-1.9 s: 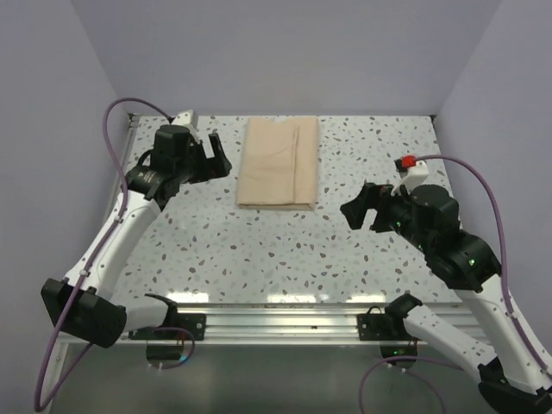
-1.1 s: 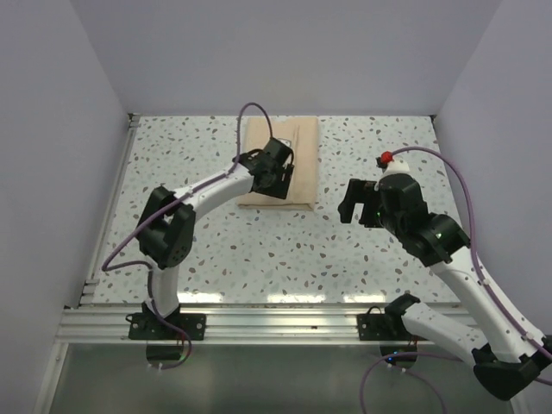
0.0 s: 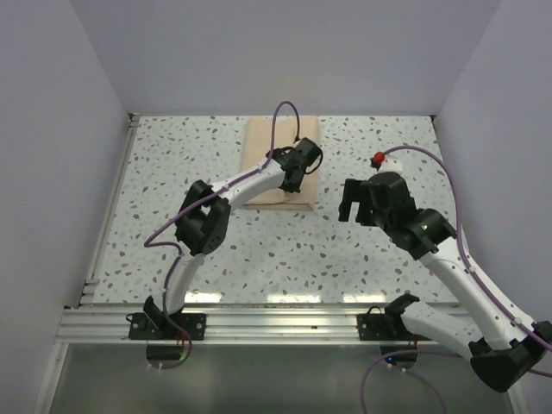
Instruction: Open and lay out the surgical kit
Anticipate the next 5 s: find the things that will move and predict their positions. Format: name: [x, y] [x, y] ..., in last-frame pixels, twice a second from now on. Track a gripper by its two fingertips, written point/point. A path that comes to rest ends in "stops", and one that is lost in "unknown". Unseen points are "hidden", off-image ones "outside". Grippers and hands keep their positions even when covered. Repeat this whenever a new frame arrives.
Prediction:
beige cloth wrap: [279, 163] [265, 158] [255, 161] [249, 163] [243, 163] [242, 163] [261, 163] [268, 164] stops
robot's left gripper: [285, 187]/[285, 187] [195, 152]/[195, 152] [178, 208]/[206, 204] [166, 192]/[194, 186] [135, 189]/[163, 179] [139, 196]/[166, 186] [144, 194]/[171, 185] [160, 200]/[189, 193] [161, 217]/[191, 210] [161, 230]/[190, 222] [161, 231]/[191, 223]
robot's right gripper: [341, 207]/[373, 209] [299, 179]/[327, 177] [257, 181]/[283, 175] [258, 193]/[281, 187] [259, 201]/[280, 195] [273, 191]/[273, 191] [340, 175]/[352, 175] [355, 167]/[383, 169] [339, 130]/[360, 134] [345, 138]/[362, 143] [344, 148]/[357, 153]

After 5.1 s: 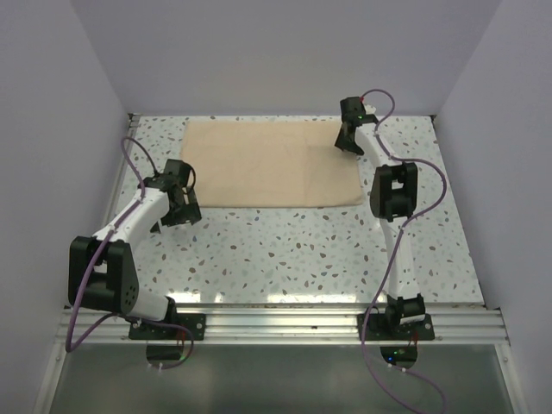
robot's left gripper: [161, 230]/[191, 223] [162, 231]/[191, 224] [161, 229]/[191, 222] [161, 219]/[191, 212] [154, 229]/[185, 220] [152, 230]/[183, 221] [152, 231]/[184, 222] [152, 231]/[184, 222] [153, 232]/[184, 223] [153, 231]/[184, 223] [153, 226]/[184, 217]
robot's right gripper: [344, 149]/[357, 153] [352, 151]/[352, 151] [355, 147]/[355, 147] [352, 142]/[358, 143] [350, 151]/[359, 154] [357, 151]/[359, 152] [352, 148]/[364, 152] [353, 148]/[358, 149] [355, 149]/[355, 149] [354, 148]/[354, 148] [349, 136]/[349, 136]

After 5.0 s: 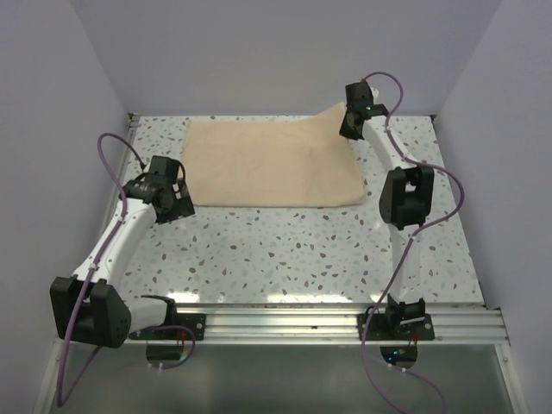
beige cloth wrap: [271, 162] [271, 164] [271, 164] [271, 164] [272, 170] [276, 185] stops
robot's left gripper: [153, 225]/[184, 215] [157, 218]/[188, 208] [162, 221]/[192, 210] [166, 216]/[196, 206] [169, 170]/[198, 160] [171, 162]/[200, 151] [163, 192]/[191, 180] [160, 224]/[183, 206] [165, 222]/[183, 206] [169, 210]/[181, 200] [178, 201]/[178, 201]
robot's right gripper: [349, 137]/[349, 137] [351, 167]/[351, 167] [347, 175]/[347, 175] [344, 164]/[344, 164] [338, 214]/[338, 214] [370, 273]/[370, 273] [348, 255]/[379, 256] [343, 242]/[375, 242] stops

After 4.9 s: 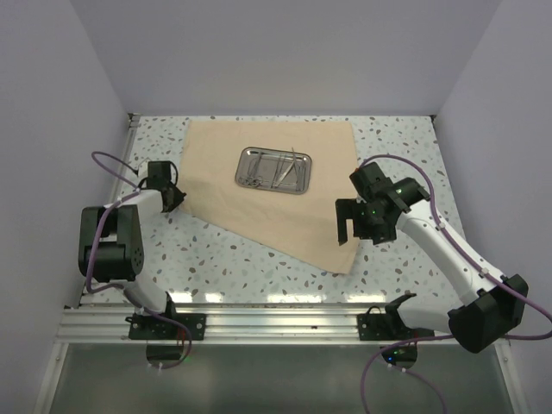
beige cloth wrap: [276, 185] [274, 187] [272, 189] [272, 190] [269, 191] [276, 203] [279, 213] [279, 213] [279, 213] [277, 202] [274, 194]
robot's left gripper: [178, 201]/[178, 201] [175, 198]/[176, 197] [173, 205]/[173, 204] [171, 204]/[172, 203] [170, 200]/[170, 200] [169, 247]/[183, 237] [158, 234]/[185, 214] [171, 202]/[193, 189] [182, 182]/[193, 176] [192, 165]/[192, 165] [183, 163]/[198, 156]
robot's right gripper: [341, 242]/[372, 242] [338, 265]/[368, 266] [332, 260]/[355, 264] [349, 265]/[349, 265] [358, 250]/[358, 250] [368, 252]/[388, 256] [361, 236]/[395, 243] [351, 191]/[378, 202] [356, 174]/[376, 183] [361, 167]/[361, 167] [352, 158]/[372, 168]

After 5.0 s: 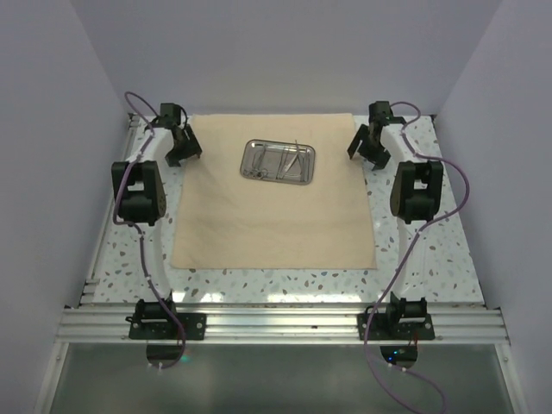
steel ring-handled forceps: [259, 163] [259, 163] [259, 163] [259, 163] [259, 163] [259, 163] [259, 163] [258, 163] [257, 161] [246, 168] [221, 203]
robot's left gripper: [181, 165]/[198, 157] [186, 144]/[204, 138] [244, 148]/[262, 147] [267, 159]/[283, 160] [259, 156]/[275, 157] [256, 144]/[272, 145] [252, 157]/[266, 158] [256, 159]/[260, 159] [257, 156]/[259, 156] [254, 147]/[256, 147] [218, 202]/[221, 203]
robot's right gripper: [353, 159]/[373, 169] [367, 167]/[391, 178] [365, 206]/[389, 219] [372, 215]/[398, 226] [372, 218]/[398, 229] [371, 221]/[397, 232] [370, 221]/[396, 232] [370, 223]/[395, 233] [369, 227]/[395, 237] [370, 226]/[395, 236] [367, 229]/[391, 239]

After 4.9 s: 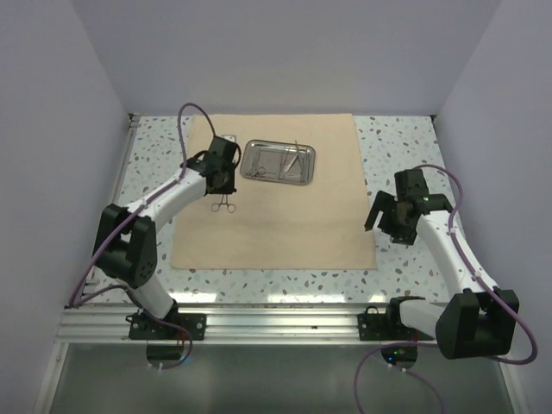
steel ring-handled forceps: [223, 194] [214, 230] [212, 235] stops
steel scissors: [255, 163] [255, 163] [255, 163] [255, 163] [255, 163] [255, 163] [244, 174] [230, 186] [220, 229] [220, 240] [220, 241]
robot's left gripper: [226, 189]/[228, 190] [204, 225]/[222, 225] [216, 164]/[240, 163] [242, 155]/[261, 156] [250, 162]/[265, 164] [256, 162]/[258, 162] [258, 152]/[259, 153] [236, 169]/[238, 169] [213, 225]/[218, 225] [222, 169]/[244, 169] [252, 150]/[270, 151]

